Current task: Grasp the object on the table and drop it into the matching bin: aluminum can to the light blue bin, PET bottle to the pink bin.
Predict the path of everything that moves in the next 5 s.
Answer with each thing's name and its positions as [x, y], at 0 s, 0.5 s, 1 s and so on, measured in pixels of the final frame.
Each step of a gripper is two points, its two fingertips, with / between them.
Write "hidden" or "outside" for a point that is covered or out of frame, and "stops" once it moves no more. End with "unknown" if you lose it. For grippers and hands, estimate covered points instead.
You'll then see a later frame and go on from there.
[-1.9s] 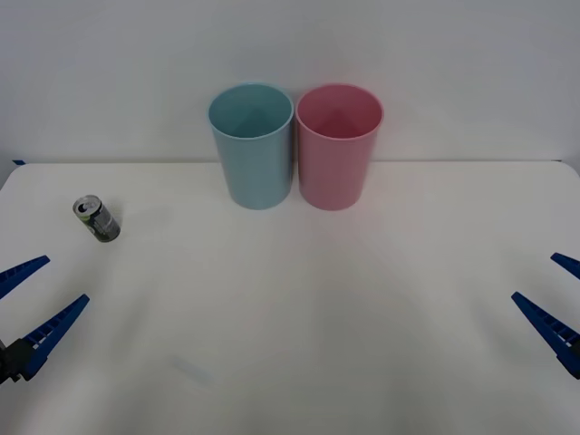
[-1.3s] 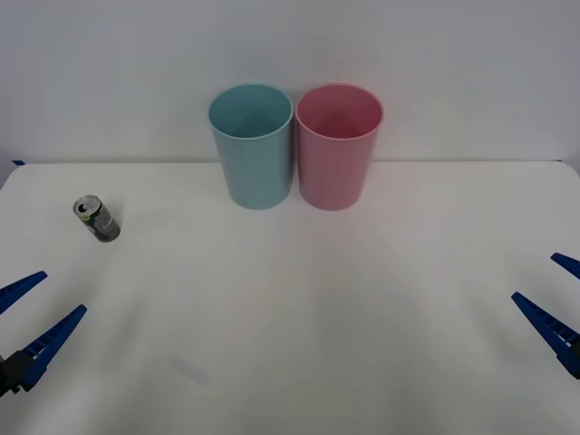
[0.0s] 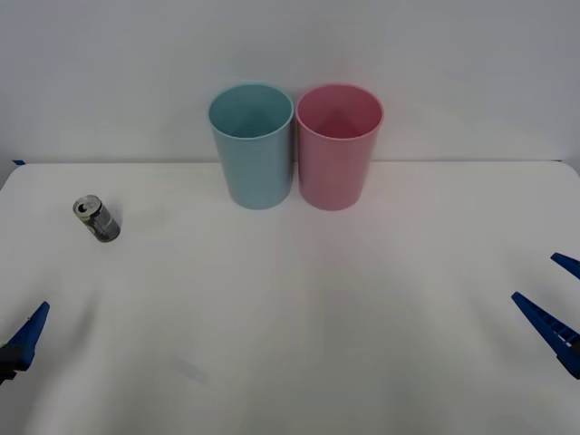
black aluminum can: [97, 218] [97, 218] [97, 218] [97, 218] [97, 219] [97, 220] [98, 221] [93, 213] [82, 196] [72, 178] [76, 146]
robot's left gripper: [41, 306]/outside [70, 277]/[19, 278] [92, 248]/[43, 249] [107, 231]/[61, 232] [119, 215]/[72, 216] [125, 210]/[79, 210] [109, 211]/[95, 210] [101, 210]/[98, 210] [88, 195]/[85, 195] [78, 173]/[75, 173] [86, 130]/[84, 130]

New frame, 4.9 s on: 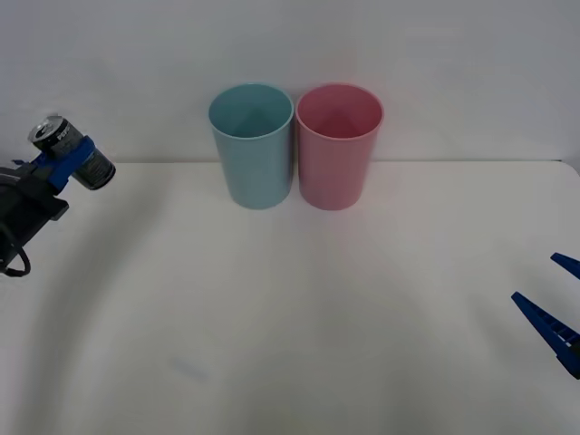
black aluminum can: [72, 152] [105, 103] [159, 75] [188, 68] [217, 61] [245, 80] hidden hidden hidden hidden hidden
robot's left gripper: [83, 137]/[80, 136] [118, 88]/[115, 88] [172, 63]/[169, 62] [223, 47]/[220, 46] [250, 44]/[246, 43] [262, 48]/[241, 40] [269, 49]/[222, 34] [229, 58]/[185, 45] [163, 90]/[121, 74] [104, 135]/[62, 113] [56, 198]/[9, 164]

